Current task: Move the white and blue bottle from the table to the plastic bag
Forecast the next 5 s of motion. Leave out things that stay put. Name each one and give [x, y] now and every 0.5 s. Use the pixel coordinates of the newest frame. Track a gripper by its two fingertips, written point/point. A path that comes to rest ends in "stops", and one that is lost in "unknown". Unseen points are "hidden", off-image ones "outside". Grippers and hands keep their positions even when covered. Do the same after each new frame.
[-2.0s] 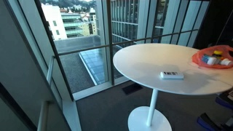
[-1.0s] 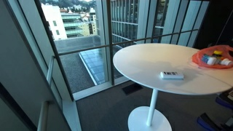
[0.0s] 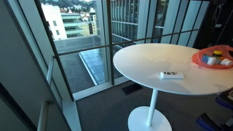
gripper: [214, 29]/[215, 33] [213, 31]/[215, 34] [204, 37]/[208, 41] [185, 45]/[190, 49] [174, 55]/[179, 60] [169, 62]/[173, 67] [168, 63]/[173, 69] [168, 65]/[173, 71] [166, 67]/[171, 74] [166, 69]/[170, 77] [167, 72]/[169, 76]

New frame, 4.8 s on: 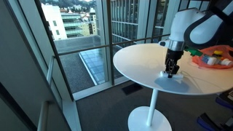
white and blue bottle: [171, 75] [172, 72] [184, 62] [197, 52] [208, 46] [219, 41] [223, 40] [224, 41] [227, 42] [229, 43] [231, 45]
gripper: [167, 72]/[169, 77] [167, 69]/[170, 74] [177, 58]/[179, 62] [192, 51]/[193, 54] [205, 45]/[206, 47] [218, 41]/[217, 43] [221, 41]/[220, 42] [221, 42]/[220, 43] [227, 42]/[225, 43] outside/[232, 44] outside/[232, 47]

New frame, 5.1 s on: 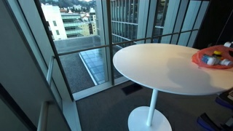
white and blue bottle: [232, 45] [232, 50] [229, 51] [223, 49] [221, 49] [220, 51] [218, 53] [217, 58] stops
gripper: outside/[232, 48] outside/[230, 52] [229, 51]/[225, 52] [221, 48]/[217, 49] [219, 47]/[215, 48] [219, 50]/[215, 51] [216, 53]/[212, 54] [217, 49]/[210, 51] [217, 43]/[210, 45] [213, 37]/[205, 39] [203, 32]/[194, 34]

